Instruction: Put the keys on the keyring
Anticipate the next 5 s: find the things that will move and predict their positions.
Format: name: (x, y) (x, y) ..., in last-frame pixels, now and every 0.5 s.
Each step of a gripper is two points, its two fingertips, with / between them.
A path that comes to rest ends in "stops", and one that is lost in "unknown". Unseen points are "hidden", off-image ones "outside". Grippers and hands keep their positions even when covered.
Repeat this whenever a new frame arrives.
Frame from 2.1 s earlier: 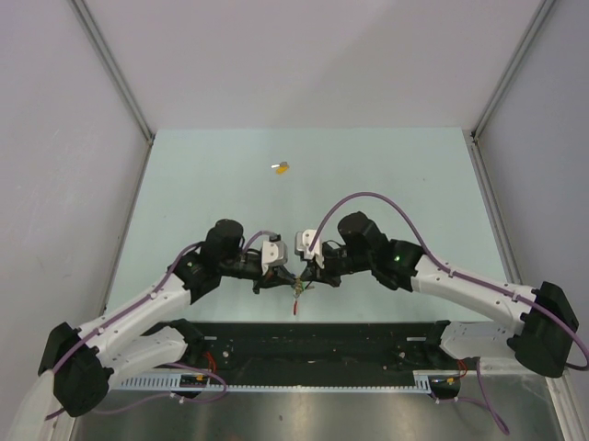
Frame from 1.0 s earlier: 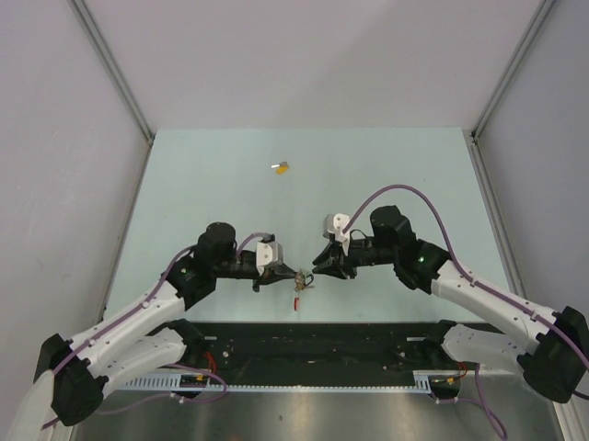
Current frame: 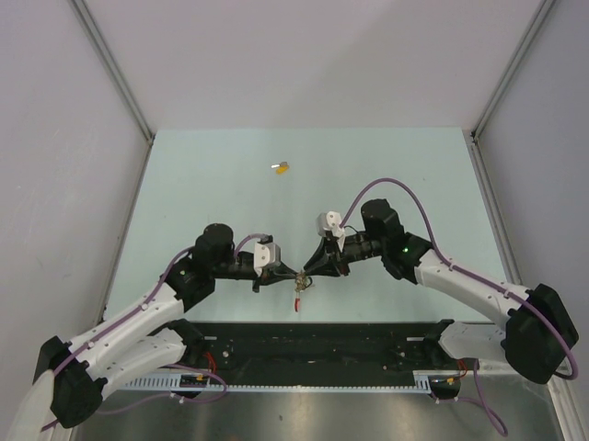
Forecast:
robot's left gripper: (297, 276)/(297, 276) (298, 274)/(298, 274) (292, 265)/(294, 277) (295, 258)/(298, 272) (296, 262)/(301, 269) (299, 266)/(302, 270) (299, 266)/(303, 270) (294, 270)/(298, 275) (299, 272)/(302, 277) stops

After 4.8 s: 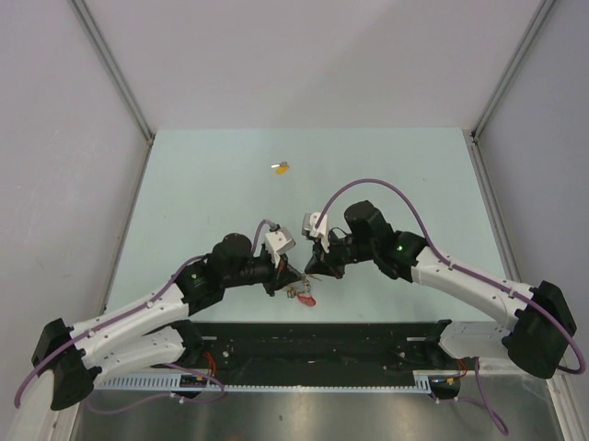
robot's left gripper: (302, 276)/(302, 276) (295, 267)/(295, 267) (296, 266)/(296, 266) (298, 273)/(298, 273) (301, 279)/(301, 279) (301, 283)/(301, 283) (301, 283)/(301, 283) (298, 277)/(298, 277) (293, 269)/(294, 282) (293, 265)/(297, 278) (298, 273)/(299, 279)
robot's right gripper: (306, 269)/(306, 269) (309, 256)/(309, 256) (310, 255)/(311, 252) (310, 263)/(310, 253) (309, 275)/(306, 261) (306, 281)/(303, 270) (305, 283)/(304, 280) (305, 275)/(305, 275) (307, 270)/(307, 270) stops

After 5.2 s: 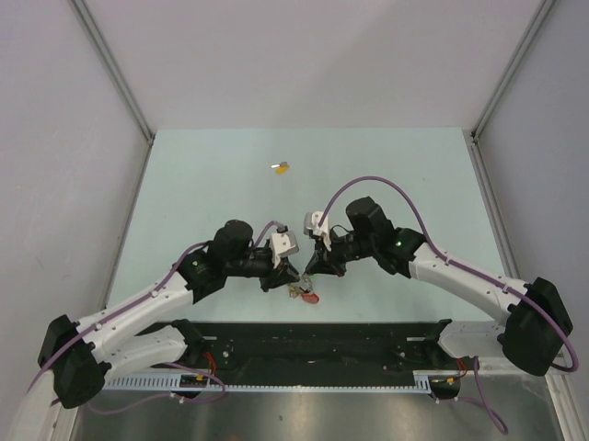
red-handled keyring with keys: (303, 289) (303, 289) (302, 286) (301, 285) (304, 281) (315, 263) (335, 218) (342, 210) (334, 219) stops
robot's left gripper: (299, 275)/(300, 278) (302, 277)/(302, 277) (299, 270)/(299, 270) (299, 269)/(299, 269) (299, 265)/(300, 267) (279, 236)/(296, 262) (211, 211)/(243, 217) (199, 215)/(232, 217) (190, 214)/(224, 215) (175, 219)/(209, 215) (151, 230)/(186, 224)
robot's right gripper: (306, 270)/(306, 270) (306, 270)/(306, 270) (307, 263)/(307, 263) (305, 263)/(305, 263) (306, 260)/(306, 260) (315, 239)/(315, 239) (349, 181)/(349, 181) (333, 202)/(333, 202) (323, 213)/(338, 205) (374, 173)/(407, 168) (424, 208)/(461, 208)

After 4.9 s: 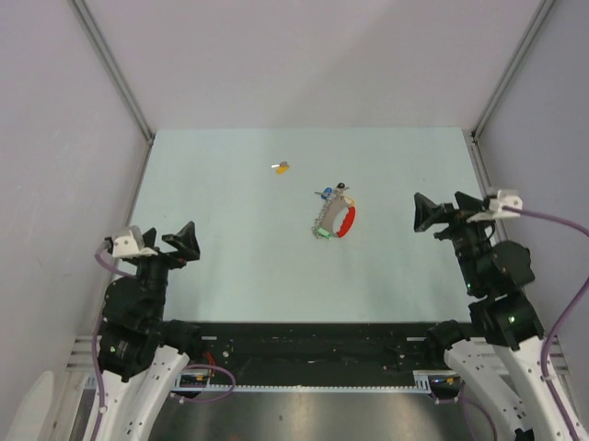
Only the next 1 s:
robot's right gripper: (418, 193)/(455, 192) (433, 220)/(471, 220) (432, 225)/(471, 224)

